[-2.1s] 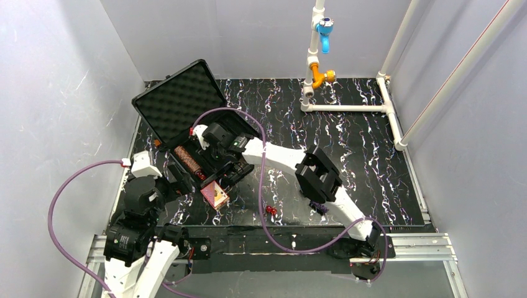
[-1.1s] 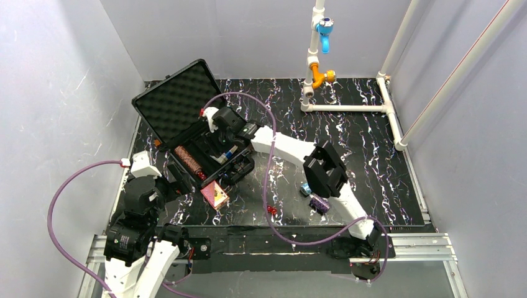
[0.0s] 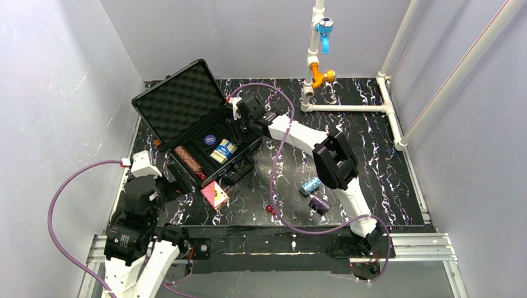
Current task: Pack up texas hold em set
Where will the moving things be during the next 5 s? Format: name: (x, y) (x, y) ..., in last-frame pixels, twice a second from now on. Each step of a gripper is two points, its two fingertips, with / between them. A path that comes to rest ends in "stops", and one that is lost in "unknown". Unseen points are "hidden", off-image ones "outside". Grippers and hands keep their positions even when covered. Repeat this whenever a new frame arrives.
robot's right gripper: (231, 142)/(238, 139) (231, 148)/(236, 146) (231, 154)/(237, 151) (230, 153)/(240, 148) (219, 140)/(224, 137) (226, 150)/(231, 148) (225, 152)/(230, 149) (217, 155)/(222, 152) (219, 158)/(223, 155) (217, 160)/(229, 152) (228, 154)/(247, 141)

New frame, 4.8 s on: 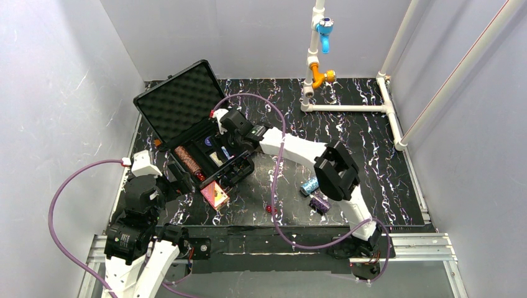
red card deck box: (215, 195) (215, 195) (215, 195) (215, 195) hidden hidden (215, 195) (215, 196) (214, 197) (209, 180) (214, 168)
robot's left gripper: (164, 179)/(188, 173) (164, 179)/(188, 173) (163, 180)/(187, 173) (153, 184)/(177, 175) (146, 189)/(170, 178) stops
robot's right gripper: (217, 158)/(233, 147) (233, 155)/(251, 142) (227, 174)/(245, 160) (214, 203)/(230, 185) (214, 218)/(231, 200) (209, 205)/(227, 189) (206, 202)/(222, 188) (207, 201)/(220, 189) (203, 199)/(218, 186) (197, 177)/(214, 165) (203, 157)/(221, 149)

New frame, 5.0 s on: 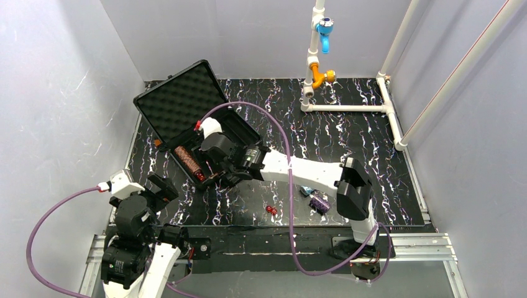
red card deck box: (214, 168) (212, 136) (210, 128) (208, 127) (208, 131) (208, 134) stops
robot's right gripper: (201, 165)/(218, 155) (203, 127)/(222, 129) (204, 119)/(219, 128) (204, 118)/(215, 129) (204, 124)/(214, 136) (204, 126)/(213, 138) (201, 122)/(213, 138) (198, 119)/(213, 133) (202, 126)/(220, 130) (238, 107)/(246, 115) (225, 114)/(232, 115)

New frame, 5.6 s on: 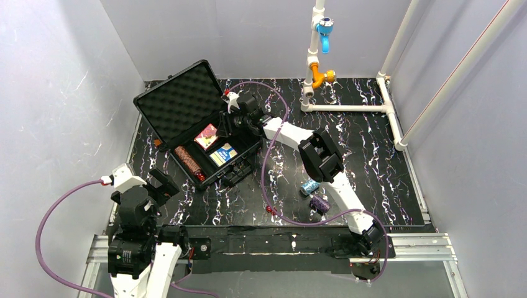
robot's right gripper: (216, 133)/(221, 130) (215, 134)/(220, 131) (216, 135)/(220, 132) (216, 137)/(221, 135) (214, 135)/(222, 132) (206, 128)/(212, 125) (206, 139)/(212, 136) (206, 139)/(211, 136) (195, 137)/(212, 124) (220, 128)/(241, 121) (240, 131)/(262, 127)

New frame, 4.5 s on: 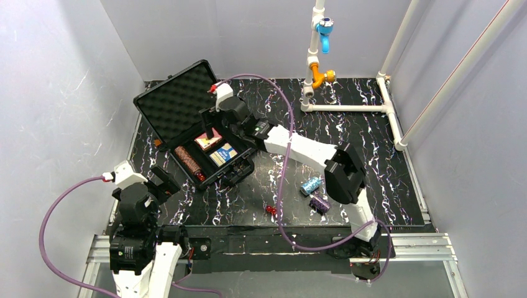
light blue poker chip stack: (310, 186) (310, 186) (310, 186) (310, 186) (310, 186) (310, 186) (310, 186) (310, 186) (306, 183) (296, 175) (294, 173)
robot's right gripper: (204, 125)/(225, 115) (239, 123)/(260, 120) (254, 138)/(277, 136) (288, 150)/(311, 156) (302, 163)/(325, 172) (303, 173)/(326, 184) (304, 177)/(326, 188) (305, 180)/(322, 189) (300, 178)/(310, 183) (289, 170)/(301, 172) (287, 165)/(305, 166)

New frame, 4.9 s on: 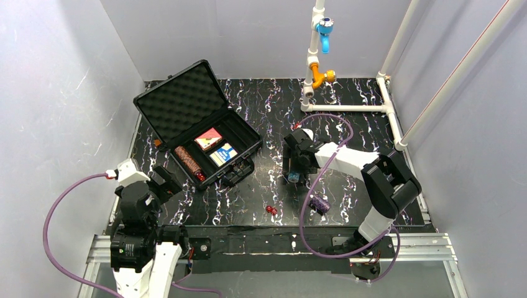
light blue poker chip stack: (294, 173) (294, 173) (295, 173) (285, 168) (268, 159) (251, 153) (234, 157) (224, 161) stops
robot's left gripper: (150, 185)/(174, 173) (149, 185)/(173, 173) (149, 185)/(173, 173) (150, 185)/(174, 173) (160, 179)/(184, 171) (200, 164)/(218, 168) (214, 158)/(225, 166) (220, 160)/(227, 168) stops
robot's right gripper: (286, 170)/(305, 172) (288, 165)/(305, 166) (290, 169)/(301, 169) (277, 163)/(287, 163) (257, 151)/(266, 150) (241, 147)/(246, 144) (222, 156)/(223, 151) (216, 157)/(216, 153) stops

